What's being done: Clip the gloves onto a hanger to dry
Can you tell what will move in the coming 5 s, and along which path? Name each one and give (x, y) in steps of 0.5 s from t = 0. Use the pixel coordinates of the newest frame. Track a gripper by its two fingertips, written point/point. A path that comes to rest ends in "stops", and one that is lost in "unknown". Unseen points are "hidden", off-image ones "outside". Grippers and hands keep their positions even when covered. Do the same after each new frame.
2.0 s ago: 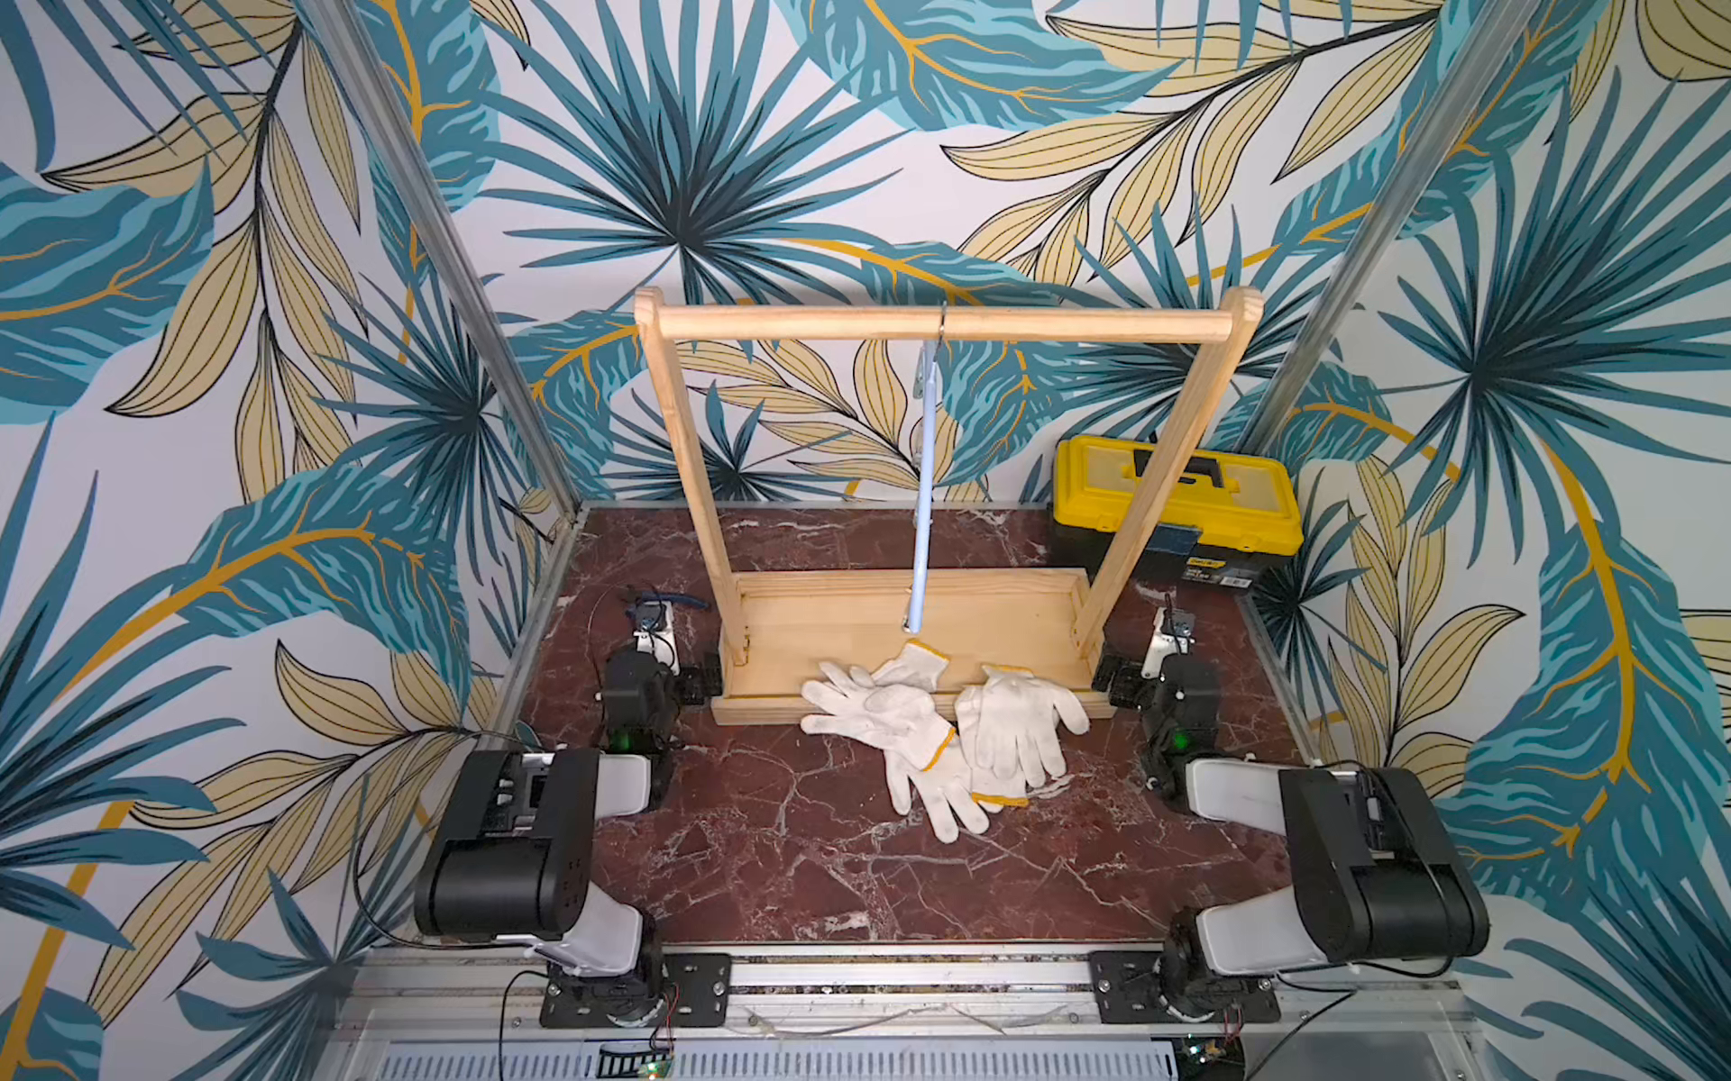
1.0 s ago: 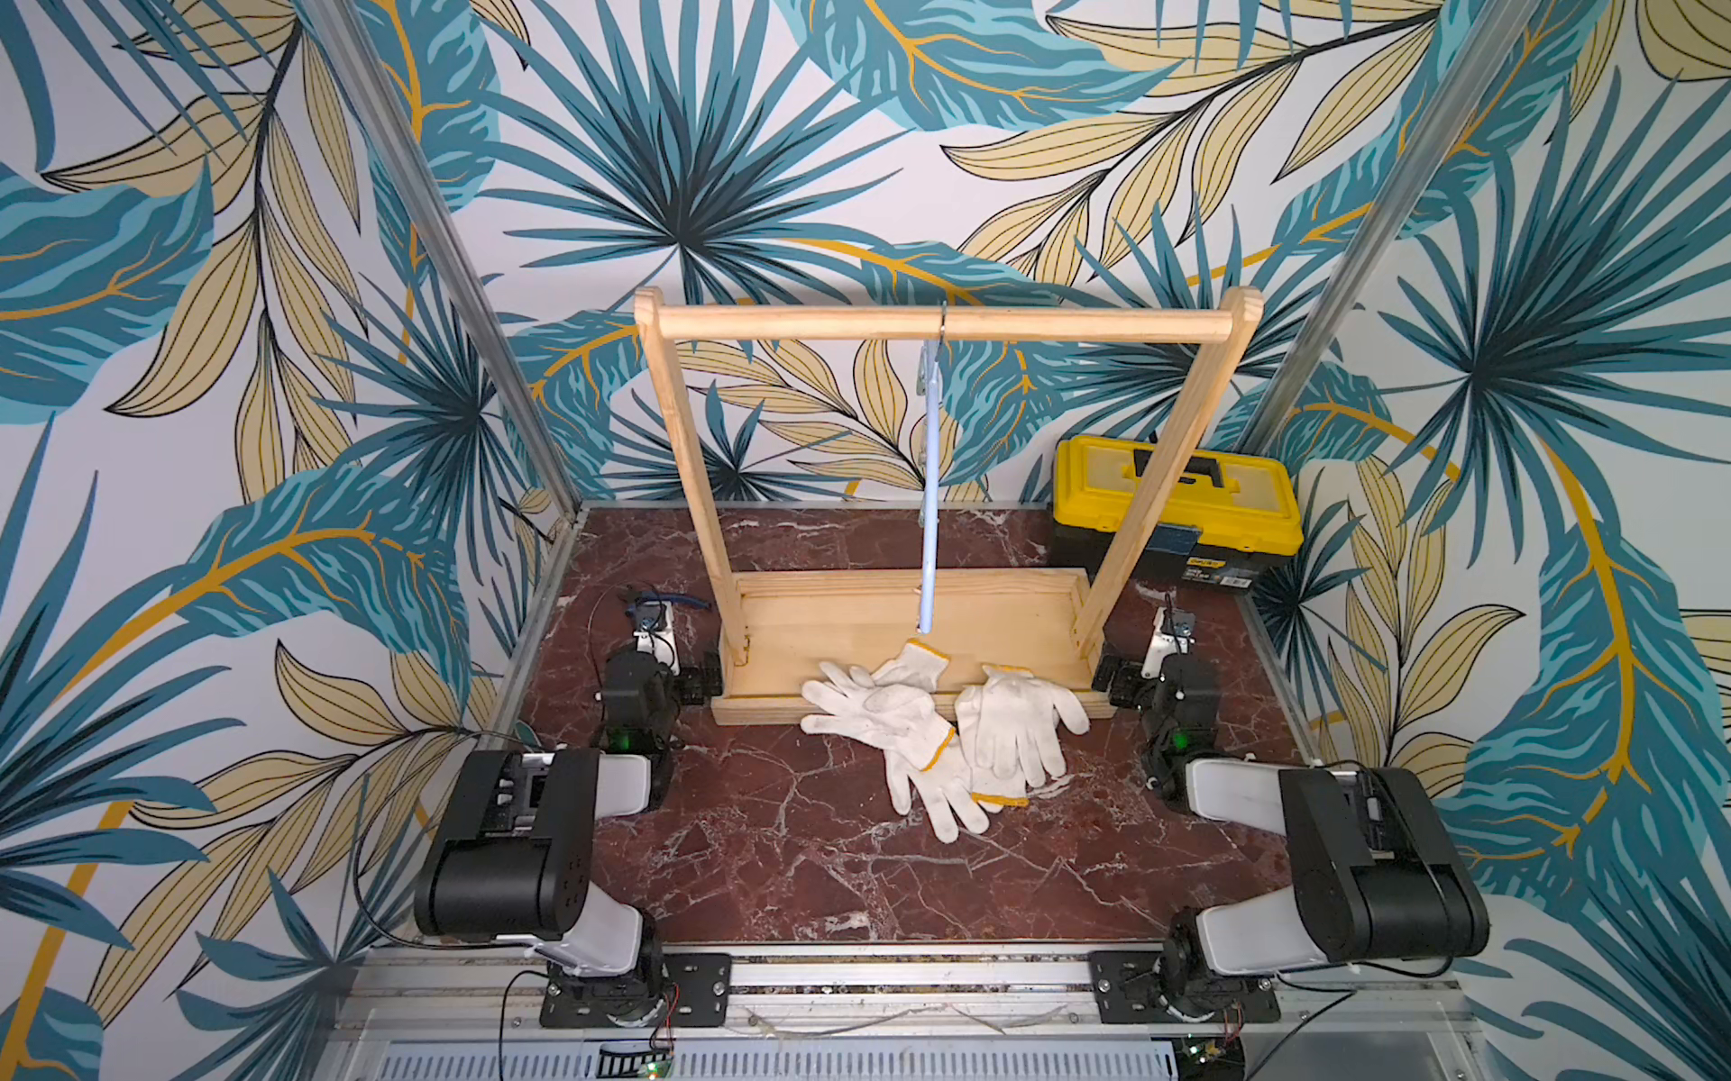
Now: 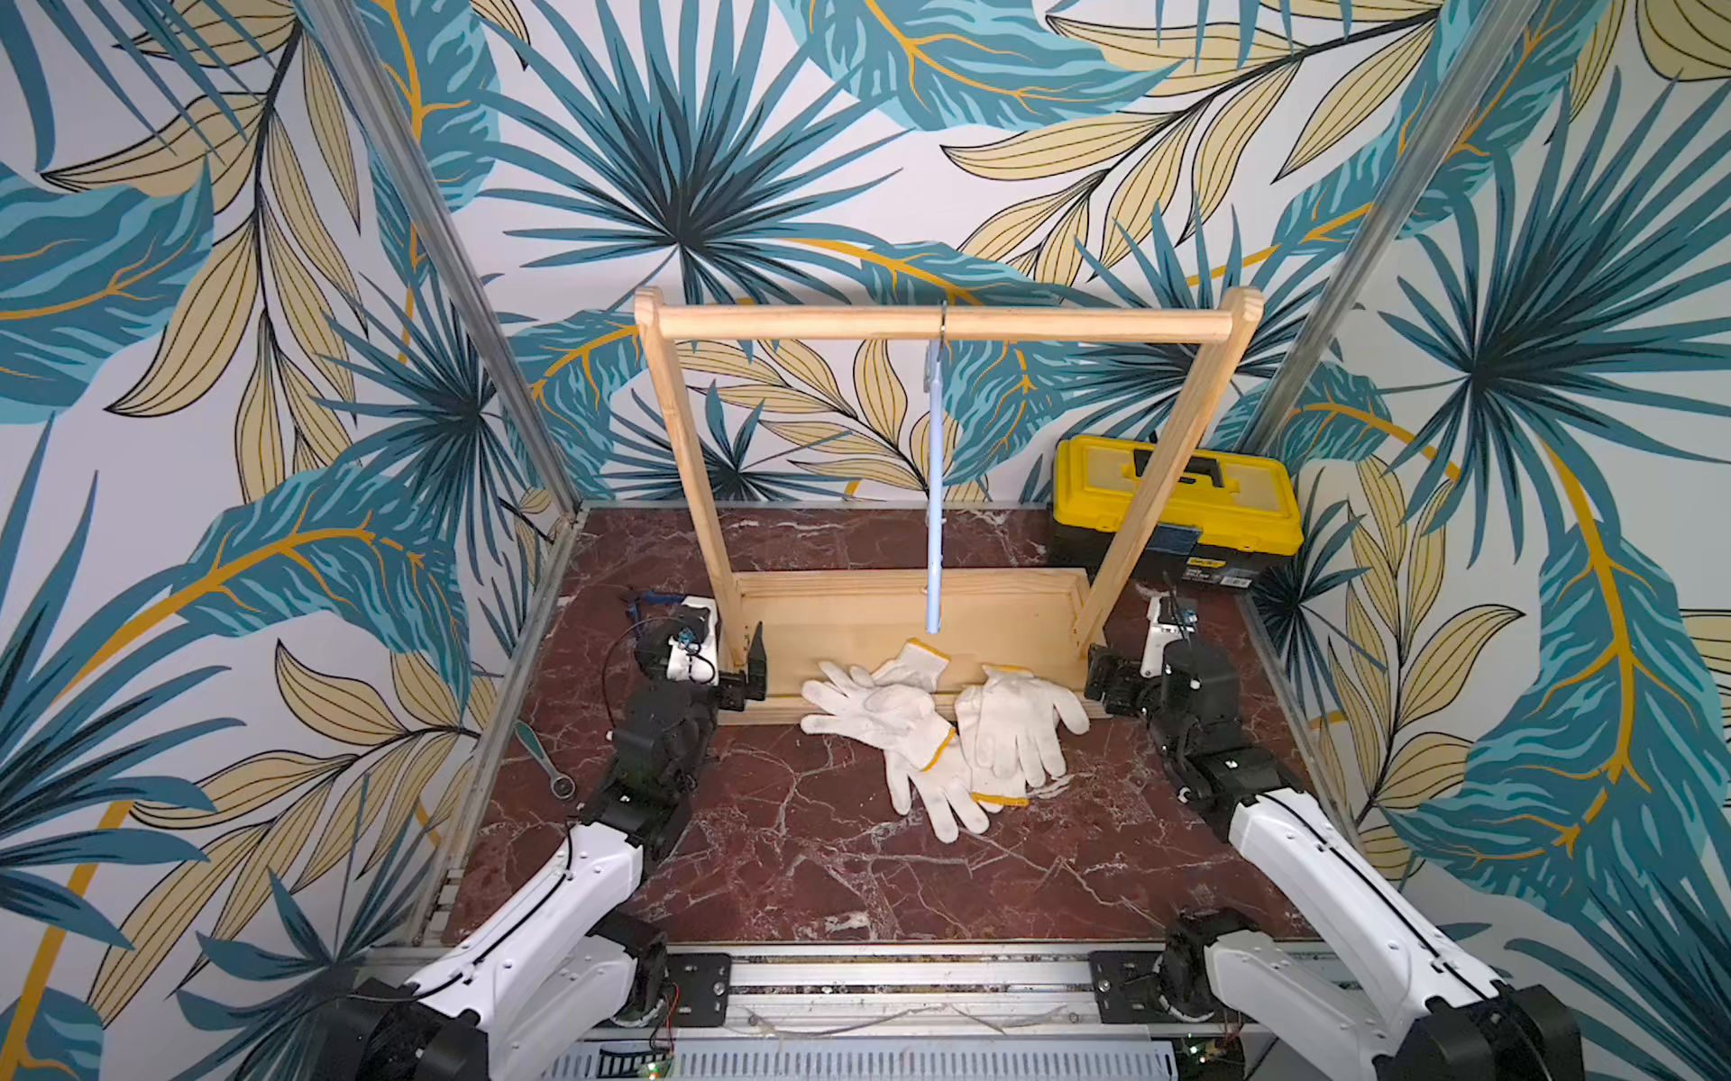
white glove with yellow cuff: (1022, 719) (1022, 719) (1022, 719) (1022, 718) (1019, 715) (1009, 705) (972, 702) (940, 715) (921, 710) (904, 723) (898, 743)
robot's left gripper: (681, 617)/(758, 628) (788, 640)/(853, 673) (829, 648)/(890, 687) (837, 648)/(898, 688) (842, 646)/(903, 687) (844, 649)/(907, 684) (848, 654)/(909, 676) (859, 676)/(907, 678) (863, 700)/(902, 689) (859, 698)/(885, 689) (848, 689)/(859, 687)
robot's right gripper: (1097, 645)/(1162, 651) (1042, 673)/(1087, 670) (1036, 689)/(1066, 687) (1037, 696)/(1060, 695) (1045, 694)/(1046, 694) (1033, 665)/(1033, 665) (998, 679)/(998, 678) (964, 693)/(964, 692) (943, 683)/(944, 683) (912, 690)/(912, 689) (920, 713)/(920, 712)

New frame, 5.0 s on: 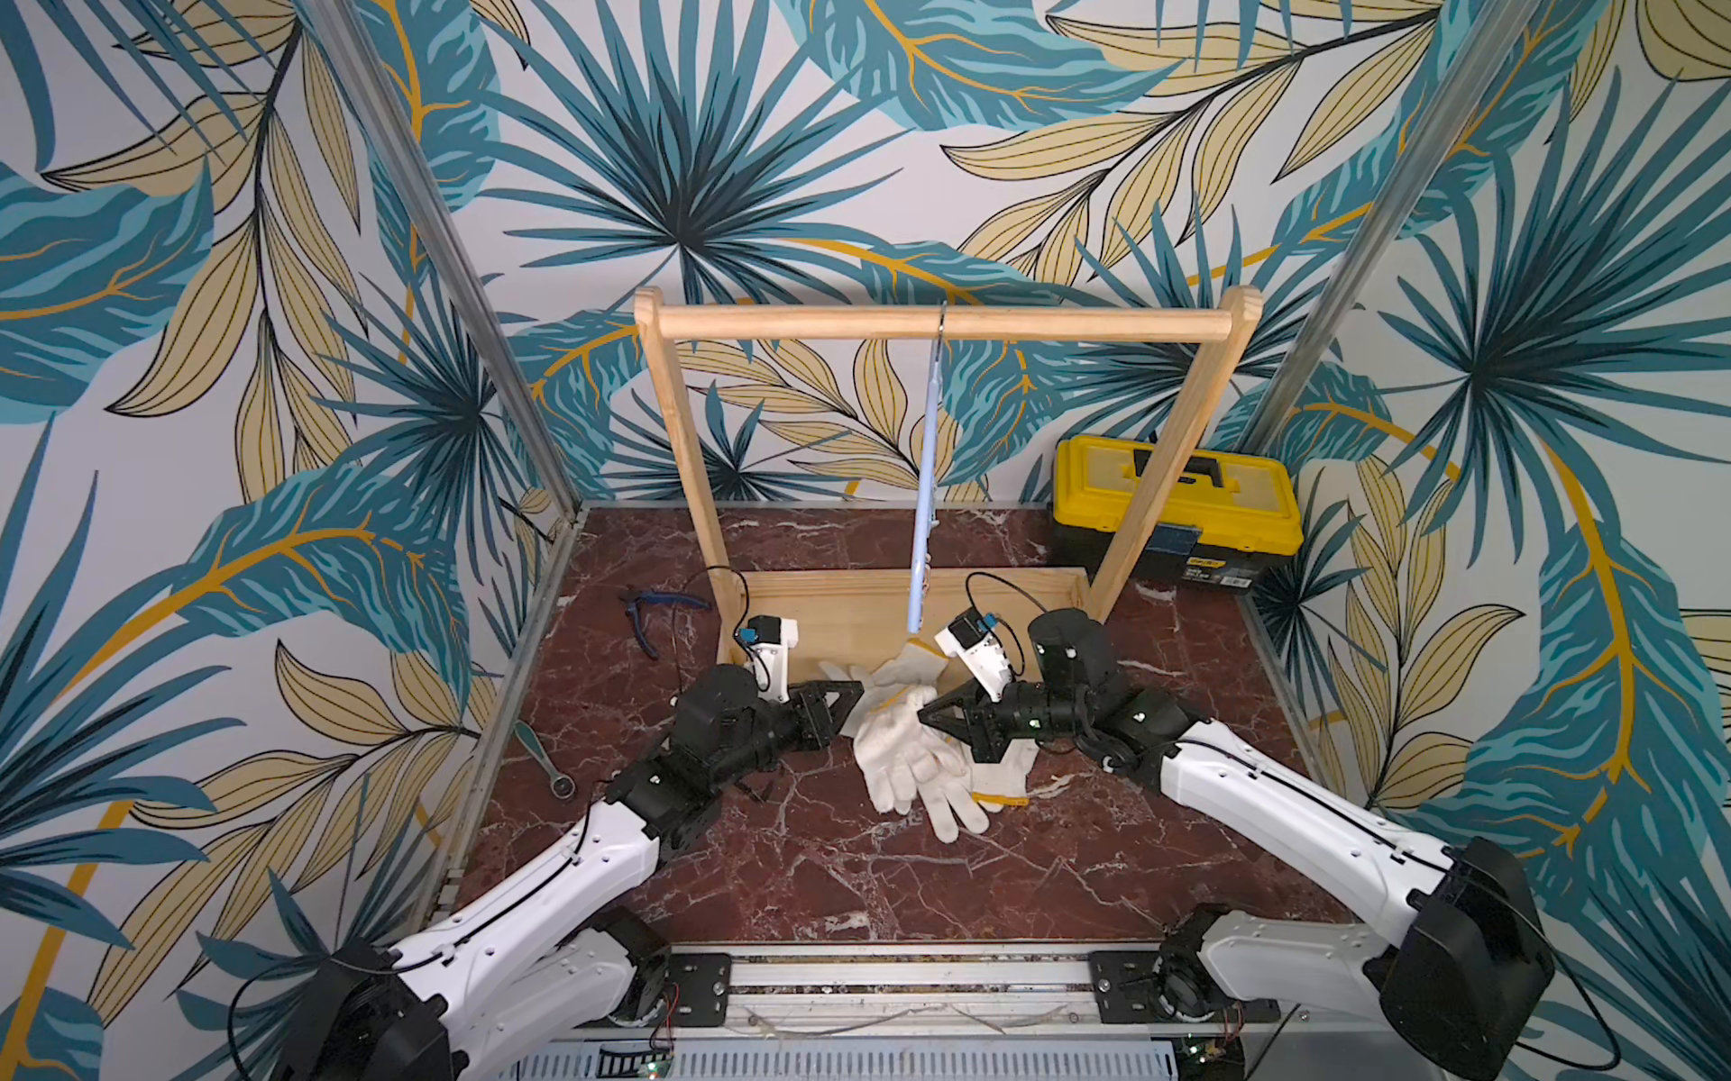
white glove with yellow cuff: (898, 743) (907, 718) (906, 713) (901, 713) (890, 708) (860, 711) (852, 722) (868, 751) (865, 757) (874, 751) (898, 747)
robot's left gripper: (848, 689)/(859, 687) (848, 710)/(881, 696) (856, 704)/(887, 688) (857, 707)/(886, 683) (860, 692)/(880, 667) (858, 675)/(863, 670) (869, 683)/(870, 683) (881, 726)/(881, 727) (880, 734)/(881, 736) (878, 721)/(878, 723) (874, 693)/(889, 733)
robot's right gripper: (920, 713)/(920, 712) (929, 687)/(930, 687) (925, 688)/(925, 688) (927, 686)/(927, 686) (909, 677)/(910, 676) (902, 695)/(902, 695) (903, 729)/(919, 709) (922, 736)/(935, 699) (915, 727)/(914, 694) (914, 712)/(913, 703) (923, 722)/(923, 721)

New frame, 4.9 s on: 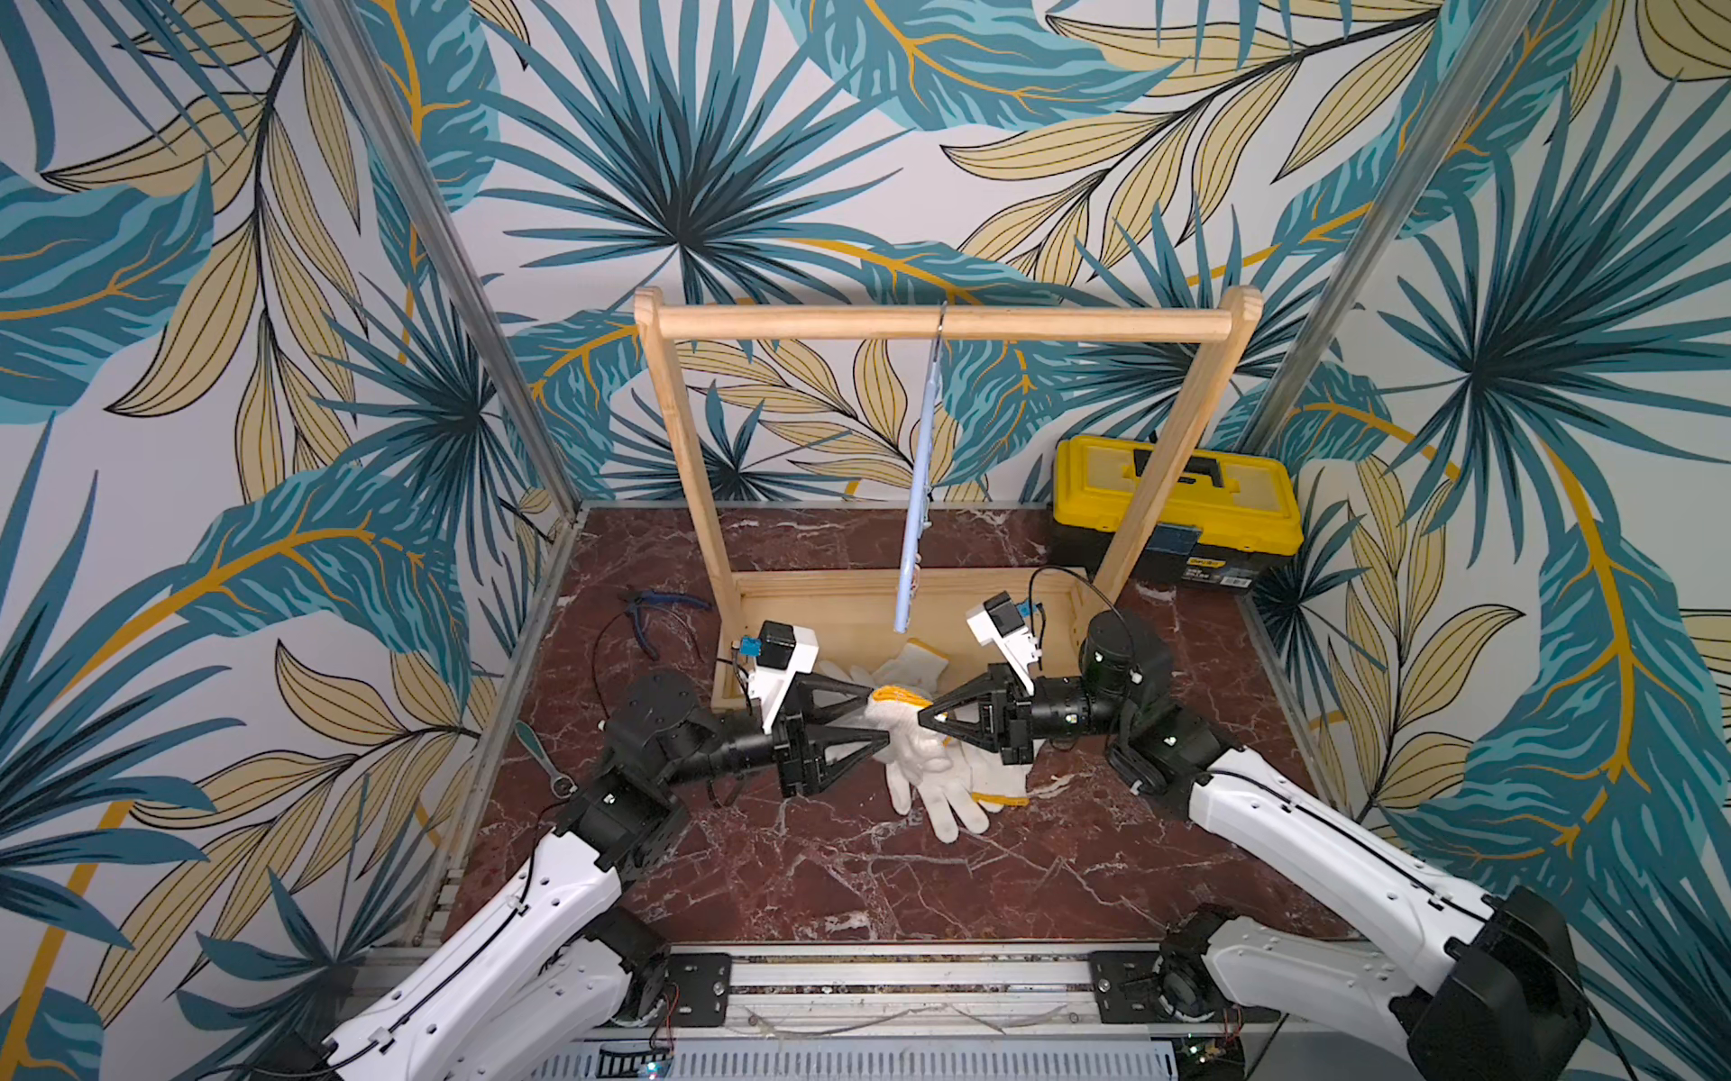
white glove with yellow cuff: (895, 740) (909, 773) (914, 778) (912, 773) (906, 770) (906, 769) (909, 765) (874, 703) (838, 643) (833, 577) (836, 527)
robot's left gripper: (872, 694)/(886, 734) (881, 694)/(898, 733) (903, 706)/(910, 739) (908, 714)/(913, 738) (917, 716)/(919, 731) (918, 719)/(921, 734) (918, 715)/(918, 717) (880, 659)/(882, 661) (852, 579)/(854, 580) (834, 512)/(837, 514) (847, 470)/(849, 471)
robot's right gripper: (920, 720)/(920, 718) (931, 742)/(931, 741) (931, 748)/(931, 747) (929, 743)/(929, 742) (929, 742)/(928, 740) (929, 739)/(929, 738) (928, 729)/(928, 723) (951, 695)/(977, 665) (963, 585)/(995, 565) (957, 503)/(987, 485) (954, 450)/(976, 427)

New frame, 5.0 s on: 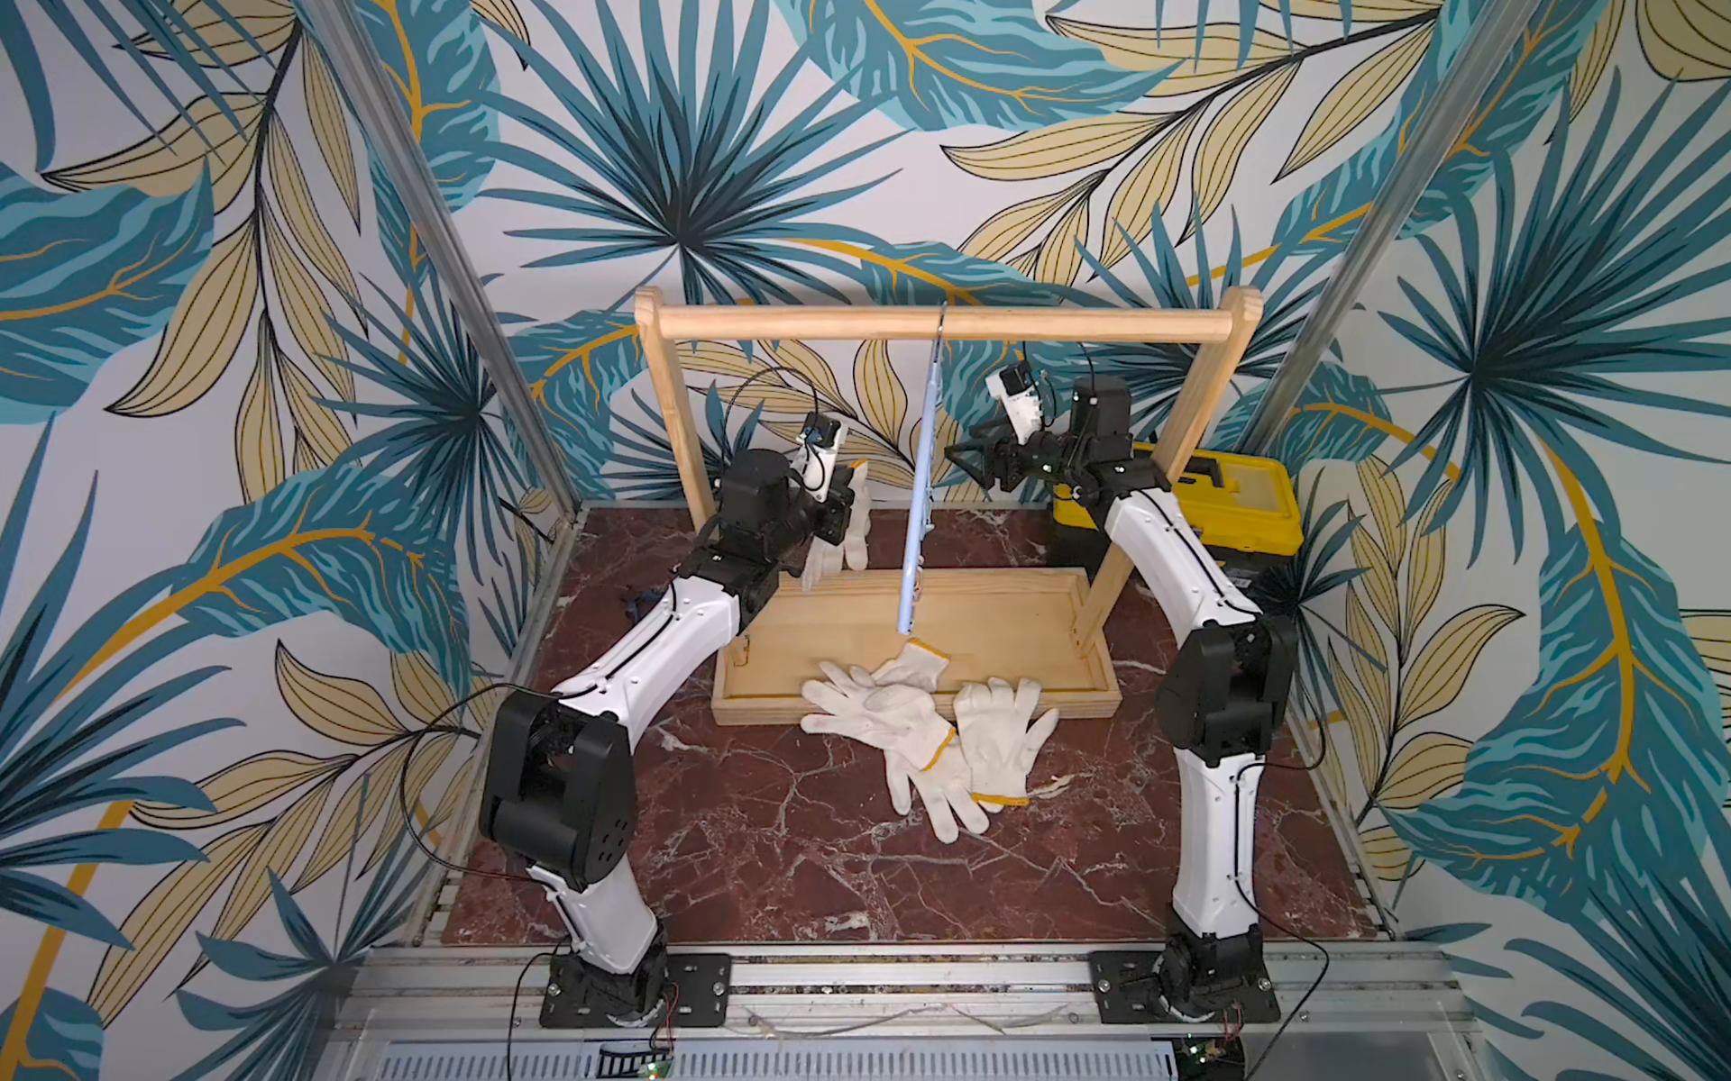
white glove with yellow cuff: (836, 527) (847, 495) (852, 492) (858, 492) (861, 492) (863, 492) (864, 484) (870, 446) (882, 440) stops
robot's left gripper: (847, 470)/(849, 471) (857, 439)/(859, 440) (863, 435)/(866, 436) (867, 436)/(869, 438) (872, 438)/(874, 439) (876, 440)/(879, 441) (867, 436)/(869, 437) (869, 376)/(871, 377) (889, 378)/(891, 379) (890, 378)/(892, 379) (904, 369)/(906, 371)
robot's right gripper: (954, 450)/(976, 427) (945, 430)/(965, 405) (941, 412)/(962, 383) (922, 406)/(942, 374) (923, 404)/(940, 373) (925, 400)/(937, 379) (917, 409)/(933, 379) (914, 426)/(930, 397) (915, 425)/(931, 396) (923, 425)/(942, 391) (926, 419)/(947, 382)

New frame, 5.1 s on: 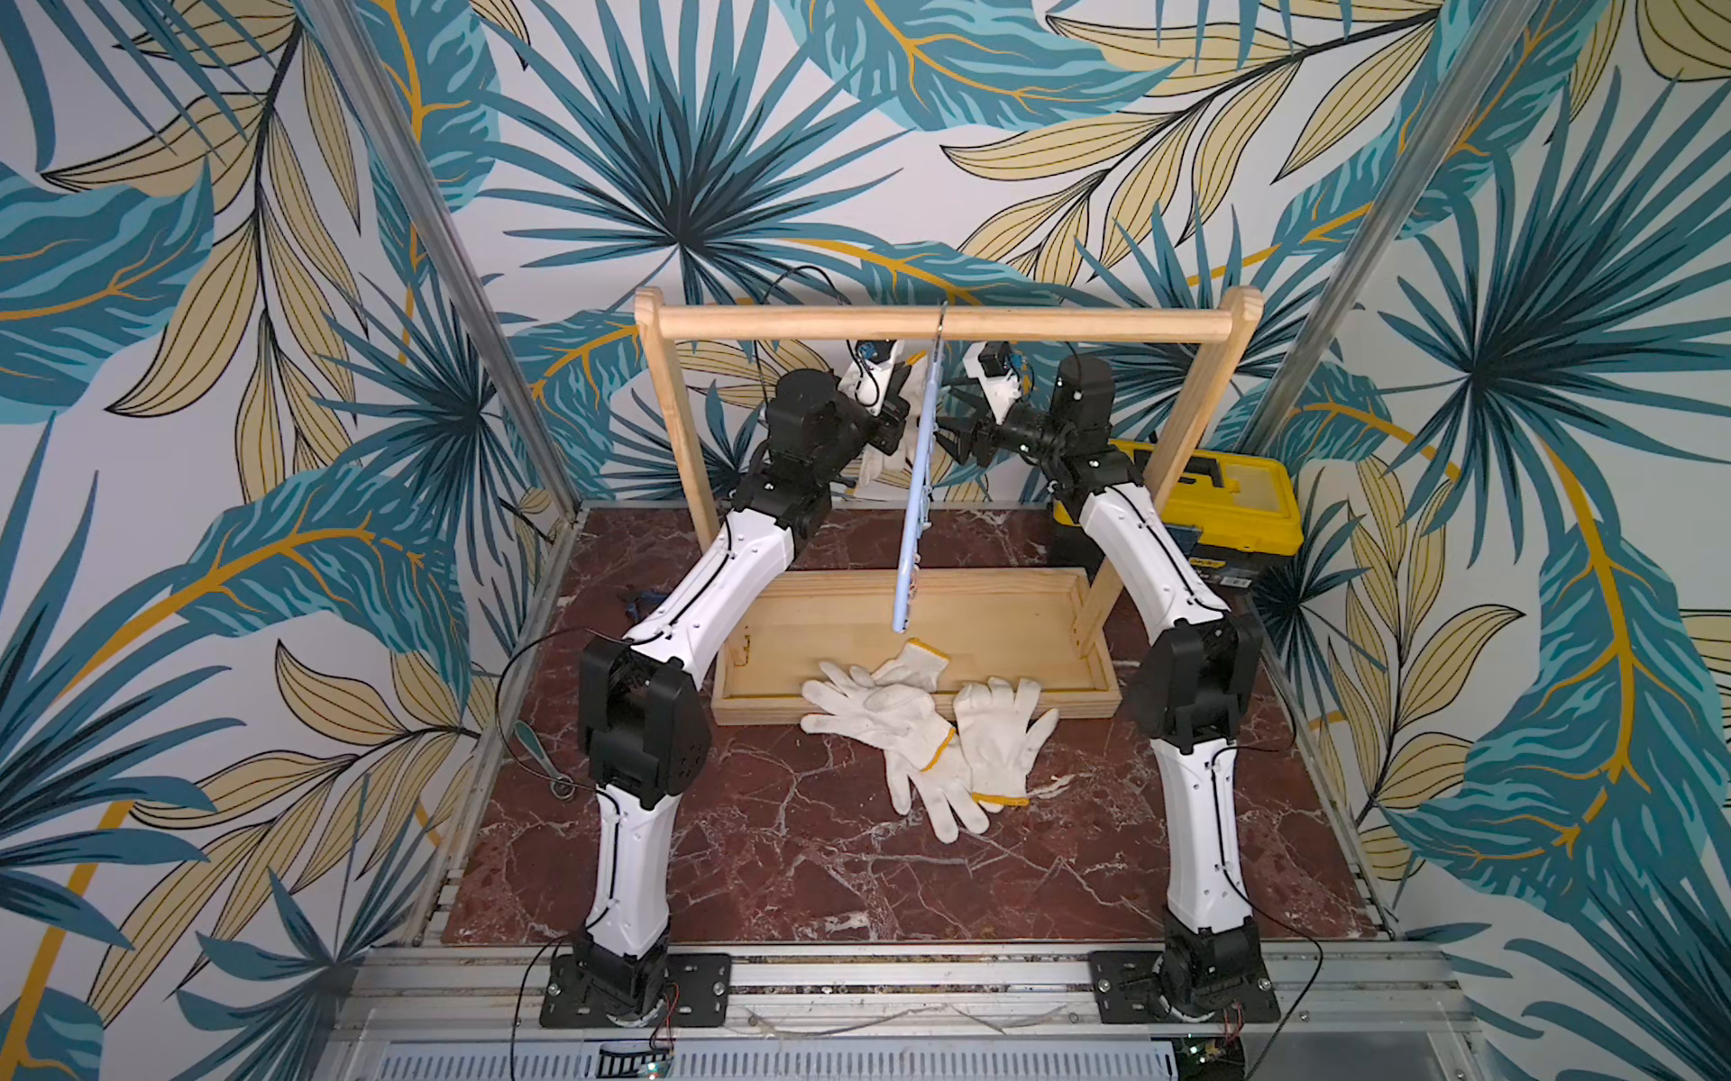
white glove with yellow cuff: (890, 438) (890, 435) (893, 435) (893, 436) (894, 437) (895, 438) (895, 438) (895, 438) (895, 438) (895, 440) (877, 471)
robot's left gripper: (908, 368)/(910, 369) (908, 372)/(911, 373) (914, 374)/(916, 376) (918, 374)/(920, 376) (923, 375)/(926, 376) (928, 376)/(930, 378) (928, 376)/(930, 378) (928, 376)/(930, 378) (928, 376)/(930, 378) (928, 378)/(930, 380) (899, 420)/(902, 422)
robot's right gripper: (926, 420)/(949, 383) (947, 411)/(973, 372) (942, 386)/(966, 347) (935, 398)/(955, 364) (935, 402)/(952, 373) (935, 399)/(949, 376) (933, 414)/(948, 390) (937, 403)/(953, 377) stops

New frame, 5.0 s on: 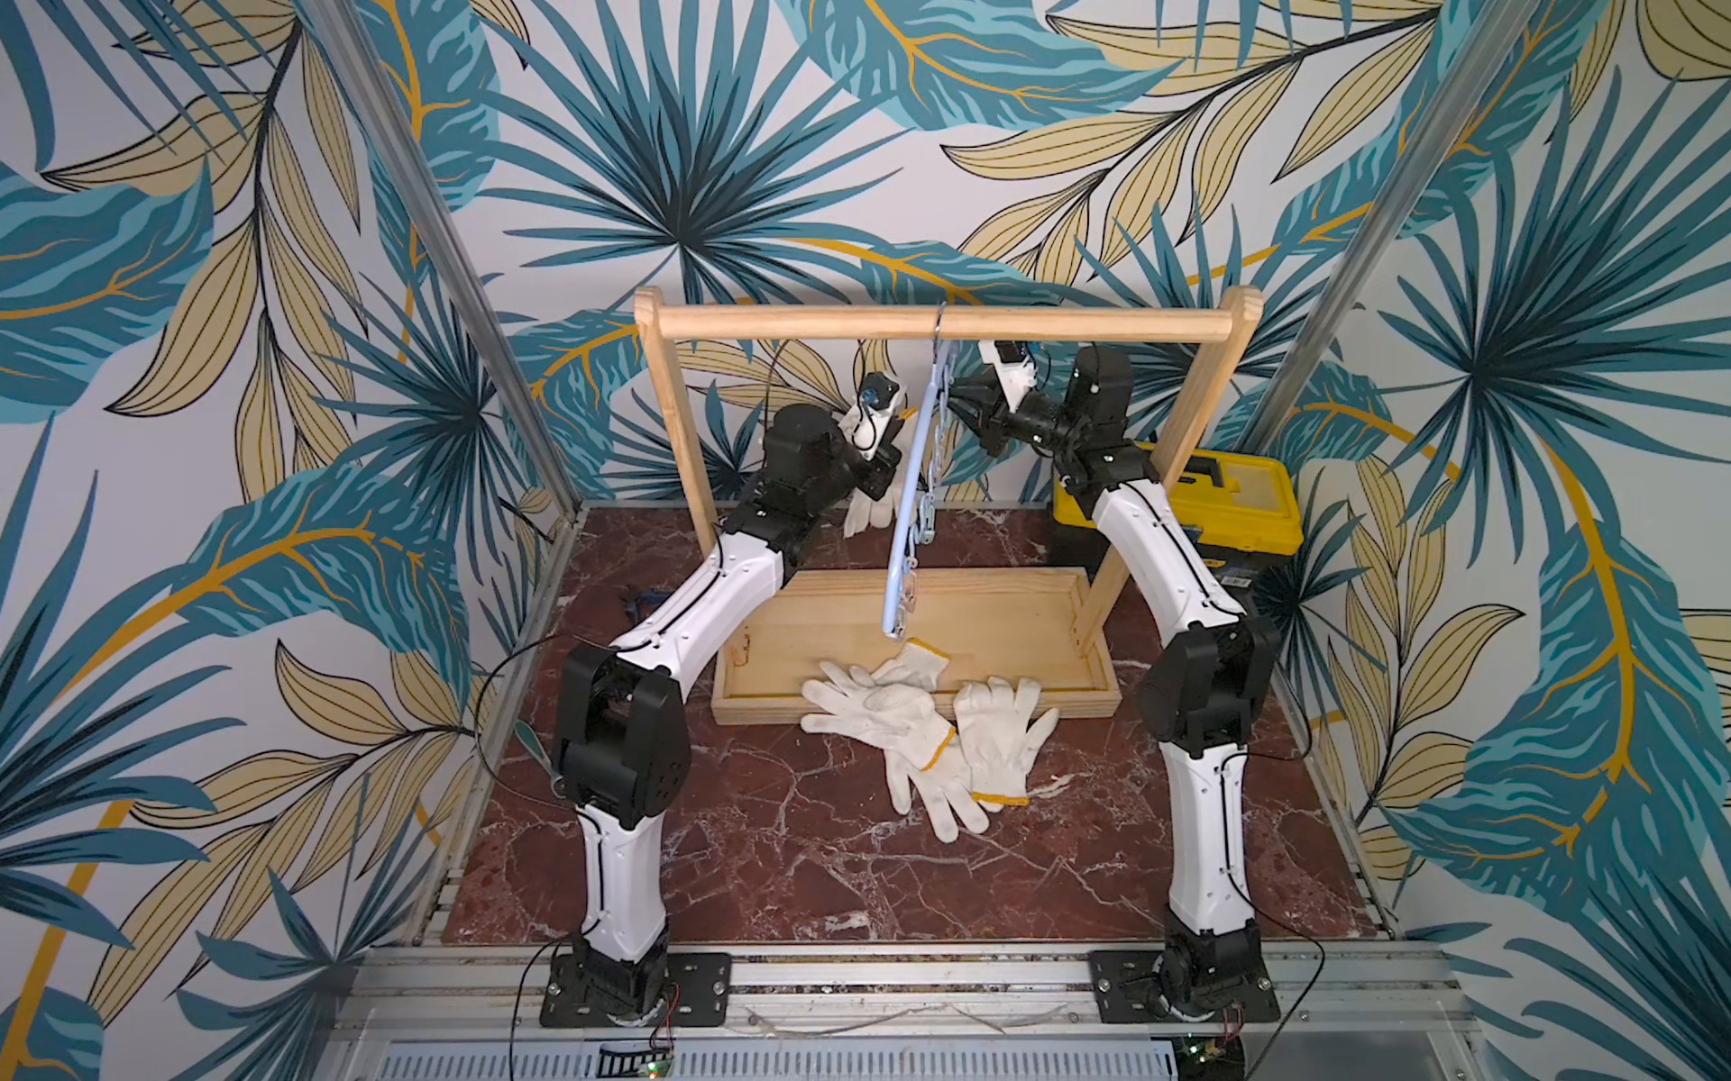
white glove with yellow cuff: (876, 473) (890, 527) (902, 525) (910, 515) (915, 516) (922, 516) stops
light blue clip hanger: (917, 476) (855, 481) (827, 475) stops
robot's left gripper: (896, 420)/(898, 422) (908, 475)/(909, 477) (923, 471)/(924, 473) (921, 459)/(922, 462) (925, 464)/(925, 466) (930, 463)/(930, 465) (931, 460)/(931, 462) stops
robot's right gripper: (945, 393)/(950, 385) (943, 402)/(946, 395) (941, 407)/(944, 400) (937, 422)/(940, 415) stops

